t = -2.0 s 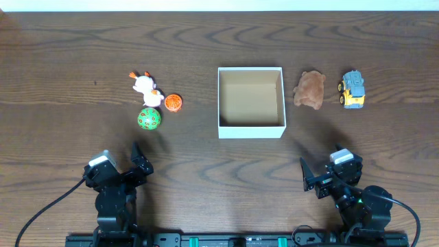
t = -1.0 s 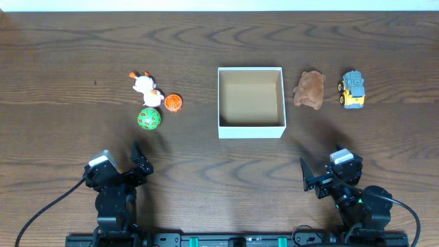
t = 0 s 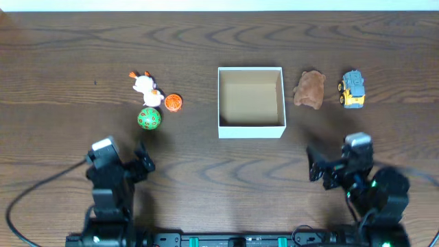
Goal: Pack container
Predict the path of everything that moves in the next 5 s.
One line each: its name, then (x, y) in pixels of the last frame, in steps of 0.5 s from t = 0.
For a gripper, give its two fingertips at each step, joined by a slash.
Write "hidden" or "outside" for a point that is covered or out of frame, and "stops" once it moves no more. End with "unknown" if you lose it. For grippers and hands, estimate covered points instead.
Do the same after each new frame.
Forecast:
brown plush bear: (309, 90) (309, 90) (310, 90) (310, 90) (311, 90) (292, 74) (265, 71) (263, 91) (268, 96) stops
robot's left gripper: (106, 155)/(139, 141) (101, 128)/(137, 114) (90, 130)/(121, 110) stops
robot's right gripper: (309, 146)/(344, 138) (310, 104)/(345, 103) (298, 76)/(331, 76) (302, 84)/(333, 86) (309, 92)/(313, 93) (299, 62)/(304, 63) (254, 81)/(259, 81) (263, 90)/(269, 90) (255, 90)/(279, 89) (285, 57)/(320, 58) (354, 66)/(389, 75)

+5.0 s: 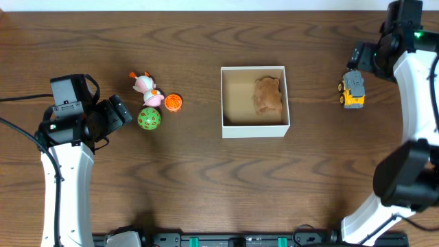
yellow and grey toy truck: (352, 89) (352, 89) (349, 89) (348, 82) (267, 62) (242, 74) (239, 86) stops
robot's left gripper: (91, 130)/(122, 111) (91, 130)/(122, 111) (91, 130)/(122, 111) (91, 130)/(122, 111) (91, 130)/(122, 111) (91, 130)/(122, 111) (91, 130)/(122, 111) (91, 130)/(122, 111) (97, 123)/(126, 103) (130, 104)/(152, 94) (141, 100)/(163, 92)
robot's right gripper: (354, 64)/(389, 74) (342, 79)/(369, 83) (343, 86)/(359, 88) (340, 75)/(356, 78) (259, 66)/(274, 56) (240, 81)/(246, 66) (240, 92)/(242, 78) (234, 88)/(244, 57) (317, 57)/(357, 52) (343, 70)/(376, 83) (336, 79)/(368, 93)

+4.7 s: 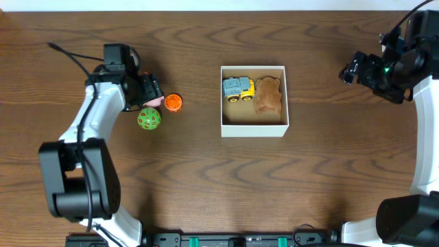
brown plush bear: (268, 96) (268, 96) (268, 96) (268, 96) (268, 96) hidden hidden hidden (269, 100) (270, 106) (270, 106)
yellow and grey toy truck: (239, 89) (239, 89) (239, 89) (239, 89) hidden hidden hidden (239, 89) hidden hidden (239, 99)
white and pink toy duck: (147, 89) (145, 87) (142, 84) (176, 77) (243, 90) (268, 103) (268, 111) (268, 118) (263, 124) (259, 130) (259, 130)
green patterned ball: (149, 119) (147, 128) (145, 138) (142, 156) hidden hidden hidden (142, 178) hidden hidden (124, 197)
white open cardboard box: (254, 102) (254, 102) (254, 102) (254, 102) (254, 102) (254, 102) (254, 102) (255, 102) (256, 106) (257, 111) (257, 111)
robot's left gripper: (136, 99)/(159, 90) (144, 98)/(159, 93) (145, 99)/(153, 97) (157, 78)/(166, 77) (245, 98)/(251, 101) (261, 114)/(262, 114) (264, 115)/(264, 116) (266, 113)/(267, 114) (260, 102)/(267, 130) (232, 86)/(252, 118) (125, 131)/(163, 133)
robot's right gripper: (340, 75)/(373, 89) (334, 83)/(367, 97) (334, 84)/(366, 98) (334, 85)/(366, 99) (334, 86)/(366, 100) (334, 86)/(366, 100) (332, 86)/(364, 100) (326, 86)/(359, 99) stops

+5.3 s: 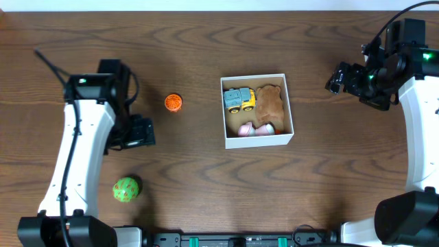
green patterned ball: (126, 189) (130, 185) (124, 193) (127, 193) (126, 194) (126, 190) (134, 116) (204, 97) (241, 105) (241, 112) (239, 113)
robot's left gripper: (108, 154)/(146, 146) (113, 168)/(149, 156) (117, 187)/(148, 170) (116, 195)/(144, 172) (116, 211)/(141, 186) (124, 205)/(135, 194) (125, 126)/(137, 118) (212, 94)/(222, 98) (233, 117)/(242, 123) (227, 110)/(251, 125) (169, 90)/(203, 100)

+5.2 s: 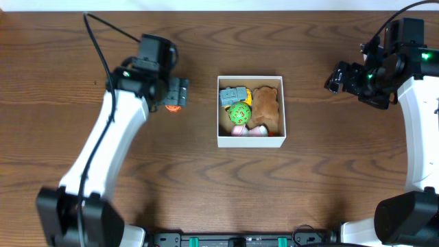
small round orange toy: (173, 103) (173, 103) (173, 103) (173, 103) (173, 103) hidden hidden hidden hidden (226, 123) (226, 123)
robot's left gripper: (146, 91)/(178, 93) (156, 99)/(183, 100) (160, 99)/(184, 100) (162, 102)/(183, 103) (165, 104)/(180, 105) (162, 96)/(178, 97) (231, 94)/(246, 103) (224, 110)/(243, 119) (214, 101)/(240, 112) (101, 73)/(148, 65) (83, 87)/(130, 76)
robot's right gripper: (326, 85)/(358, 97) (326, 85)/(358, 98) (326, 86)/(358, 99) (326, 87)/(358, 99) (325, 87)/(358, 99) (325, 87)/(358, 99) (326, 87)/(358, 99) (325, 87)/(358, 99) (325, 85)/(358, 97) (333, 71)/(373, 62) (340, 102)/(386, 88)

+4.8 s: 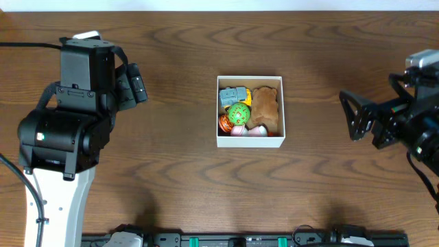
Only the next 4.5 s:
robot's left gripper: (83, 87)/(129, 76) (83, 87)/(130, 76) (83, 87)/(130, 76) (83, 87)/(130, 76) (83, 87)/(129, 76) (83, 87)/(129, 76) (83, 87)/(129, 76) (83, 87)/(129, 76) (82, 88)/(129, 77) (67, 116)/(111, 98)
robot's right gripper: (340, 93)/(387, 79) (339, 108)/(385, 94) (341, 112)/(387, 99) (329, 133)/(373, 124) (314, 156)/(351, 148) (308, 161)/(343, 154) stops

